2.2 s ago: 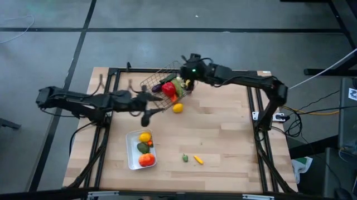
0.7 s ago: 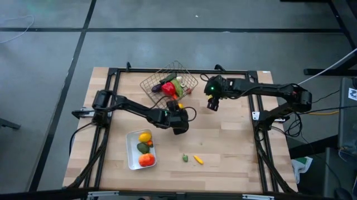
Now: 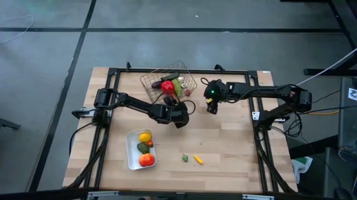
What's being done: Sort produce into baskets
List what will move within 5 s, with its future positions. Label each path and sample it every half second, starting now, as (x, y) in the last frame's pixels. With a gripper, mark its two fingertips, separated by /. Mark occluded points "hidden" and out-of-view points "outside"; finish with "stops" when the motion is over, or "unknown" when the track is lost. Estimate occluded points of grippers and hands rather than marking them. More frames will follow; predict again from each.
robot's left gripper: (180, 103)/(183, 110) (179, 102)/(183, 109) (179, 106)/(182, 112) (179, 106)/(182, 112) (180, 104)/(183, 111) (181, 106)/(184, 112) (178, 107)/(181, 114) (176, 108)/(180, 117) (175, 108)/(179, 120) stops

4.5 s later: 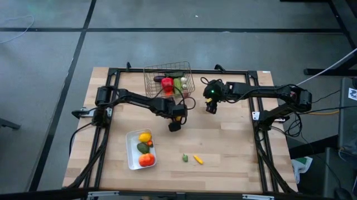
yellow lemon: hidden hidden hidden (166, 127) hidden hidden hidden hidden hidden hidden (148, 143)
robot's left gripper: (176, 109)/(178, 121) (175, 110)/(178, 121) (175, 115)/(178, 123) (166, 129)/(167, 137) (147, 145)/(147, 154) (147, 144)/(148, 154) (151, 146)/(151, 156) (148, 143)/(148, 153) (149, 139)/(151, 152) (158, 111)/(162, 124) (158, 98)/(159, 107)

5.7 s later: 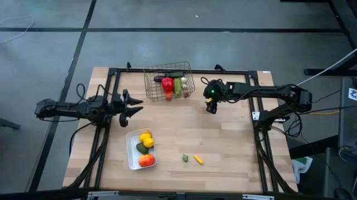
yellow chili pepper: (198, 160) (198, 160) (198, 160) (198, 160) (198, 160) (198, 160) (198, 160) (198, 160) (198, 160) (196, 156) (191, 135)
robot's right gripper: (206, 102)/(208, 94) (200, 105)/(204, 99) (198, 123)/(200, 117) (203, 144)/(205, 136) (209, 157)/(209, 148) (210, 165)/(210, 156) (201, 166)/(201, 157) (199, 165)/(199, 158) (199, 163)/(199, 160) (197, 157)/(196, 155) (198, 134)/(198, 132)

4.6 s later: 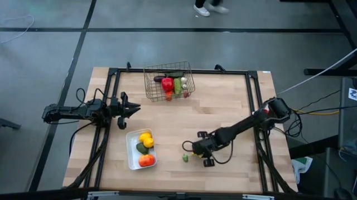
yellow chili pepper: (196, 154) (188, 124) (177, 86) (178, 79) hidden hidden (185, 90) stops
robot's right gripper: (199, 155)/(198, 153) (193, 123)/(193, 121) (179, 85)/(179, 82) (180, 82)/(180, 79) (178, 86)/(180, 78) (170, 105)/(172, 96) (178, 132)/(184, 127) (182, 149)/(188, 144) (182, 156)/(188, 151) (181, 160)/(188, 155) (181, 160)/(187, 156)

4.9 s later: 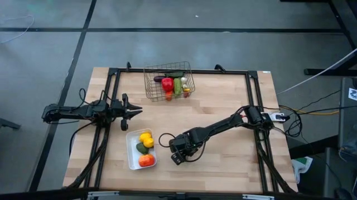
robot's right gripper: (181, 160)/(187, 156) (181, 160)/(185, 157) (181, 160)/(185, 157) (181, 160)/(185, 157) (181, 159)/(184, 157) (179, 156)/(182, 154) (169, 143)/(171, 141) (154, 113)/(155, 110) (169, 79)/(171, 77) (177, 74)/(179, 71) (177, 74)/(180, 70)

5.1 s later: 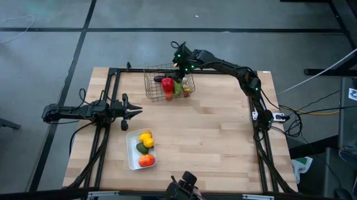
robot's right gripper: (177, 74)/(180, 70) (176, 71)/(180, 66) (182, 78)/(184, 70) (188, 95)/(189, 87) (199, 103)/(201, 96) (208, 107)/(209, 101) (215, 107)/(215, 105) (219, 107)/(219, 107) (223, 105)/(223, 105) stops

